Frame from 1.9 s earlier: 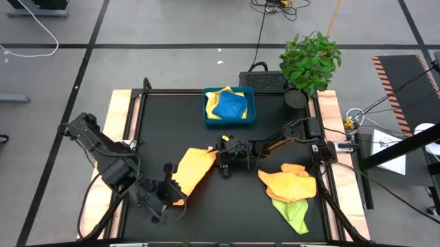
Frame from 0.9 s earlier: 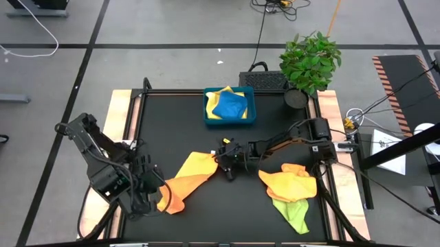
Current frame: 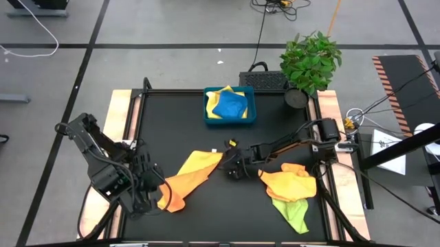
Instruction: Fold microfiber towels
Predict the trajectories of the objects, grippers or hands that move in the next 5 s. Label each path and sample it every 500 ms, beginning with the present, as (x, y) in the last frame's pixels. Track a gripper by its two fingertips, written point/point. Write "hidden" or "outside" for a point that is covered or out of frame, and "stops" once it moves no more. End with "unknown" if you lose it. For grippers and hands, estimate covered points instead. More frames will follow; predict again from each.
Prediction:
orange microfiber towel: (188, 178) (188, 177) (188, 177) (188, 177) (188, 177) (193, 172) (206, 166) (213, 169) (211, 177) (206, 181) (207, 186)
left gripper: (162, 178)/(160, 187) (167, 172)/(166, 175) (168, 173)/(167, 175) (169, 173)/(168, 176) (169, 173)/(168, 176) (171, 168)/(170, 171) (175, 162)/(174, 165) (173, 164)/(173, 167) (167, 170)/(167, 173) (160, 175)/(159, 178) (155, 176)/(154, 179)
right gripper: (221, 158)/(221, 167) (230, 147)/(235, 151) (225, 151)/(229, 158) (221, 154)/(223, 163) (219, 153)/(222, 160) (225, 148)/(226, 152) (235, 146)/(236, 149) (241, 156)/(242, 159) (246, 162)/(246, 164) (247, 164)/(248, 167) (249, 173)/(250, 176)

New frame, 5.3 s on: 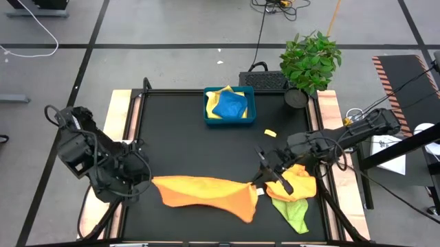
orange microfiber towel: (210, 194) (204, 189) (207, 177) (208, 167) (209, 169) (210, 172) (211, 175) (212, 177) (213, 177) stops
left gripper: (153, 178)/(152, 180) (160, 171)/(159, 174) (167, 152)/(166, 155) (174, 148)/(173, 150) (173, 162)/(172, 165) (170, 176)/(169, 179) (170, 182)/(169, 186) (172, 184)/(169, 190) (174, 177)/(172, 187) (177, 176)/(174, 186) (183, 181)/(180, 187)
right gripper: (251, 181)/(252, 184) (242, 165)/(243, 167) (238, 141)/(239, 143) (237, 142)/(238, 145) (234, 160)/(235, 162) (238, 172)/(240, 173) (240, 176)/(244, 179) (241, 177)/(249, 185) (238, 165)/(247, 175) (238, 149)/(249, 161) (243, 146)/(248, 154)

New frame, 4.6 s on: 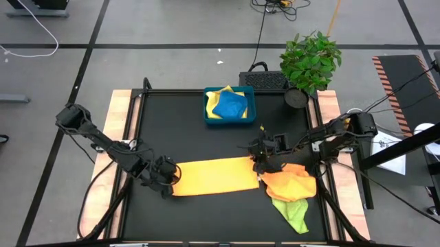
left gripper: (178, 176)/(175, 185) (184, 183)/(181, 188) (187, 184)/(183, 190) (180, 180)/(177, 187) (183, 183)/(180, 190) (186, 188)/(182, 194) (176, 184)/(174, 192) (178, 186)/(175, 193) (180, 188)/(178, 194) (186, 190)/(184, 195) (188, 191)/(186, 196)
right gripper: (238, 146)/(249, 158) (244, 145)/(248, 153) (241, 157)/(242, 163) (239, 154)/(248, 164) (239, 141)/(245, 151) (235, 150)/(242, 153) (232, 166)/(234, 172) (232, 177)/(233, 183) (228, 189)/(230, 195) (212, 197)/(215, 205) (201, 196)/(205, 206)

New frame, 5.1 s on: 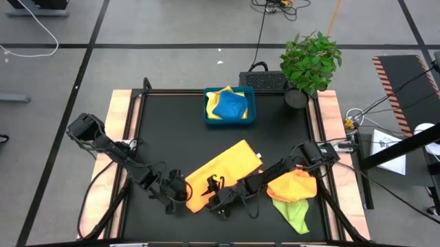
left gripper: (188, 191)/(186, 196) (188, 192)/(185, 197) (188, 187)/(185, 192) (189, 188)/(186, 193) (190, 190)/(187, 194) (186, 184)/(184, 190) (195, 175)/(193, 179) (203, 170)/(202, 172) (204, 163)/(203, 166) (205, 155)/(204, 161) (200, 150)/(199, 161)
right gripper: (201, 196)/(205, 206) (217, 189)/(219, 204) (241, 173)/(238, 189) (241, 158)/(241, 169) (241, 143)/(244, 149) (232, 162)/(234, 164) (226, 158)/(227, 159) (224, 157)/(226, 158) (222, 148)/(224, 149) (222, 142)/(223, 144) (223, 141)/(224, 143)

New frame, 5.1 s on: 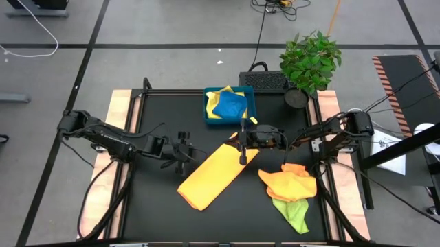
left gripper: (199, 150)/(198, 161) (190, 167)/(187, 178) (181, 185)/(177, 194) (180, 188)/(175, 198) (184, 190)/(179, 200) (188, 193)/(183, 202) (189, 194)/(183, 202) (184, 195)/(180, 201) (184, 195)/(181, 199) (186, 194)/(182, 200) (188, 193)/(184, 202)
right gripper: (223, 141)/(224, 143) (223, 152)/(224, 154) (223, 162)/(225, 164) (224, 164)/(225, 166) (224, 168)/(225, 169) (224, 172)/(225, 173) (212, 191)/(215, 199) (207, 207)/(210, 215) (208, 207)/(210, 213) (207, 204)/(208, 209) (205, 201)/(206, 205)

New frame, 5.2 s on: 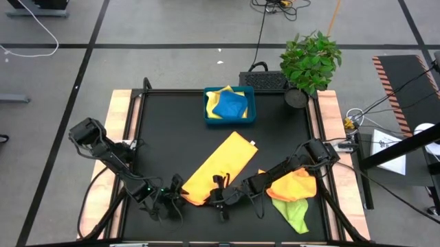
orange microfiber towel: (219, 170) (219, 170) (219, 170) (220, 169) (223, 166) (225, 165) (226, 163) stops
left gripper: (189, 193)/(184, 202) (188, 192)/(183, 200) (187, 190)/(182, 198) (188, 189)/(183, 196) (194, 186)/(191, 190) (199, 179)/(198, 182) (205, 170)/(205, 173) (209, 164)/(208, 167) (208, 165)/(207, 168) stops
right gripper: (204, 200)/(206, 204) (204, 199)/(206, 203) (204, 199)/(206, 202) (205, 197)/(206, 200) (208, 189)/(209, 192) (210, 183)/(211, 186) (211, 178)/(213, 181) (212, 174)/(214, 177) (212, 170)/(214, 174) (216, 180)/(218, 183) (219, 174)/(220, 178)

